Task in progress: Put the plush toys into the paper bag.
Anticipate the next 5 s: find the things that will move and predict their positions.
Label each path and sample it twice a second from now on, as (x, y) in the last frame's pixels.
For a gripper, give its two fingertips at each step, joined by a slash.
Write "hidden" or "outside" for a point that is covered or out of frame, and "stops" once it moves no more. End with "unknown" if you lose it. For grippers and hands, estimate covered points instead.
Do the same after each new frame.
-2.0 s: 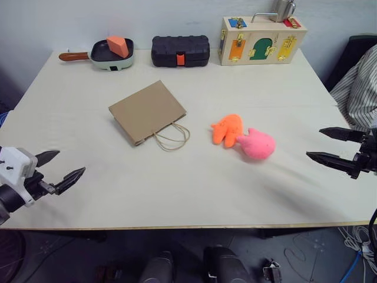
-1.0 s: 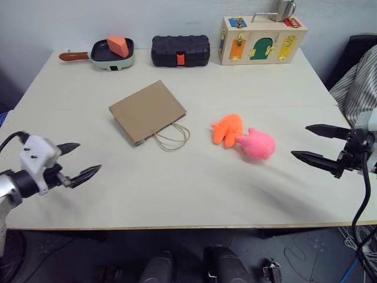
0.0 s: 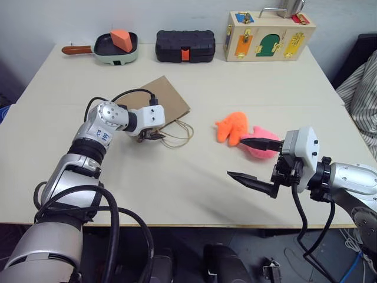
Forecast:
brown paper bag: (152, 110) (152, 122) (154, 145) (159, 153) (161, 151) (161, 148) (155, 156) (149, 164) (148, 165) (153, 159) (153, 155)
orange plush toy: (232, 127) (232, 127) (230, 127) (226, 127) (224, 127) (222, 127) stops
pink plush toy: (262, 143) (261, 143) (259, 142) (254, 141) (253, 141) (252, 140) stops
left gripper: (161, 125)/(166, 137) (165, 142)/(166, 145) (166, 157)/(167, 161) (180, 148)/(180, 151) (178, 127)/(178, 130) (172, 106)/(172, 108) (176, 114)/(176, 117) (181, 123)/(181, 126) (183, 126)/(183, 128) (189, 132)/(189, 135) (175, 115)/(175, 118)
right gripper: (240, 141)/(227, 172) (243, 149)/(232, 180) (232, 160)/(226, 183) (206, 163)/(206, 166) (188, 161)/(188, 164) (174, 159)/(174, 163) (166, 161)/(165, 165) (157, 163)/(157, 167) (152, 163)/(151, 167) (147, 154)/(144, 162) (150, 141)/(142, 165)

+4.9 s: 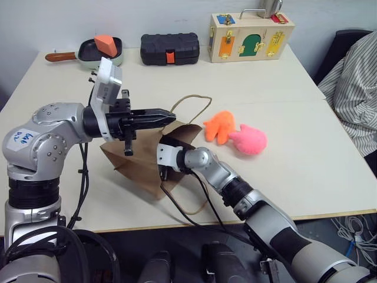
brown paper bag: (152, 155) (158, 153) (160, 149) (161, 144) (161, 143) (160, 142) (162, 142) (160, 143) (158, 134) (168, 143) (171, 143)
orange plush toy: (220, 126) (219, 126) (220, 126) (222, 125) (218, 129) (212, 137) (199, 143) (168, 148) (164, 148) (171, 150) (172, 150)
right gripper: (148, 140)/(140, 165) (158, 143)/(151, 165) (186, 131)/(178, 147) (214, 119)/(205, 130) (217, 124)/(211, 130) (214, 131)/(210, 137) (201, 137)/(197, 143) (163, 140)/(161, 145) (150, 136)/(147, 146) (193, 128)/(189, 156) (252, 130)/(238, 146)

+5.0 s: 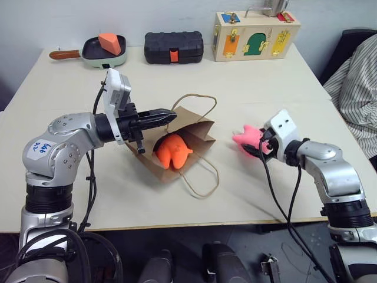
brown paper bag: (171, 143) (173, 143) (173, 142) (163, 133) (143, 135) (158, 152) (162, 153) (162, 151) stops
orange plush toy: (173, 150) (176, 149) (181, 146) (180, 144) hidden hidden (181, 151) (181, 151) (182, 150) (183, 150) hidden
pink plush toy: (252, 141) (243, 143) (196, 143) (184, 136) (169, 130) (188, 141) (220, 145) (239, 139) (238, 142) (214, 134) (201, 139)
left gripper: (176, 113)/(176, 116) (177, 111)/(177, 114) (183, 106)/(183, 109) (185, 109)/(185, 112) (176, 113)/(176, 116) (182, 112)/(182, 115) (184, 113)/(184, 116) (183, 112)/(183, 115) stops
right gripper: (256, 130)/(241, 145) (243, 141)/(238, 146) (198, 136)/(194, 145) (179, 125)/(176, 134) (165, 122)/(162, 134) (189, 129)/(178, 149) (211, 132)/(198, 150) (239, 125)/(225, 146) (238, 141)/(230, 152) (215, 131)/(211, 136) (201, 134)/(198, 141)

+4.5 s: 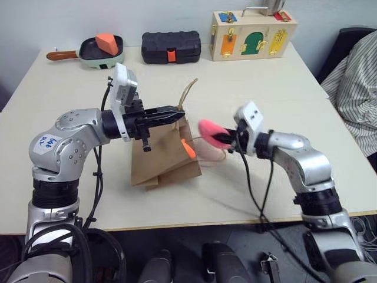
brown paper bag: (165, 150) (164, 149) (162, 148) (148, 157) (136, 162) (137, 160) (140, 157) (139, 156) (141, 155) (143, 154) (190, 114)
pink plush toy: (215, 134) (202, 138) (188, 143) hidden hidden (167, 163) (167, 162) (167, 160) (168, 158) (170, 155) (192, 111)
left gripper: (185, 111)/(185, 114) (185, 110)/(185, 113) (185, 109)/(185, 112) (182, 116)/(182, 119) (178, 122)/(178, 124) (176, 123)/(176, 125) (175, 124)/(175, 127) (172, 124)/(172, 127) (170, 124)/(170, 127) (170, 124)/(170, 127) (176, 87)/(176, 90)
right gripper: (216, 130)/(211, 136) (202, 134)/(199, 140) (188, 138)/(186, 145) (163, 150)/(161, 156) (149, 153)/(147, 162) (165, 147)/(160, 168) (184, 143)/(177, 164) (184, 154)/(180, 165) (183, 162)/(183, 164) (191, 151)/(190, 153) (232, 78)/(232, 81)

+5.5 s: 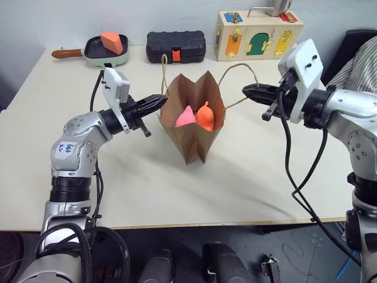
brown paper bag: (192, 116) (192, 118) (195, 117) (195, 117) (193, 115) (191, 113) (189, 111) (188, 109) (190, 106) (197, 106) (217, 133)
orange plush toy: (204, 120) (203, 122) (204, 121) (203, 120) (200, 117) (198, 114) (197, 112) (196, 109) (196, 105) hidden hidden
pink plush toy: (186, 121) (187, 121) (187, 121) (186, 121) (185, 117) (184, 114) (181, 111) (181, 109) (184, 104) (190, 103) hidden
left gripper: (167, 96)/(168, 98) (170, 91)/(172, 95) (168, 88)/(177, 100) (150, 94)/(166, 117) (159, 104)/(177, 126) (168, 114)/(187, 135) (169, 117)/(190, 136) (170, 113)/(191, 132) (174, 115)/(185, 124) (178, 114)/(182, 117) (190, 124)/(192, 128)
right gripper: (243, 88)/(242, 91) (225, 93)/(221, 98) (234, 88)/(220, 106) (253, 96)/(239, 118) (229, 111)/(221, 126) (205, 126)/(202, 133) (192, 135)/(191, 138) (187, 133)/(187, 135) (186, 132)/(186, 134) (198, 135)/(197, 137) (258, 143)/(257, 171)

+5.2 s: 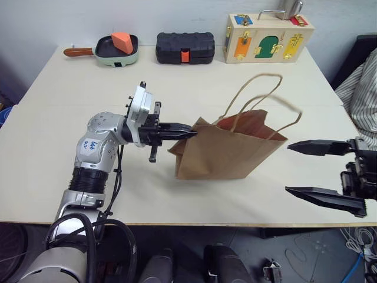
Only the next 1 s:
brown paper bag: (227, 146) (218, 145) (201, 143)
pink plush toy: hidden (206, 140) (192, 140)
left gripper: (196, 129)/(197, 134) (171, 138)/(173, 145) (145, 140)/(147, 151)
right gripper: (287, 147)/(285, 188) (294, 142)/(291, 180) (297, 129)/(293, 162)

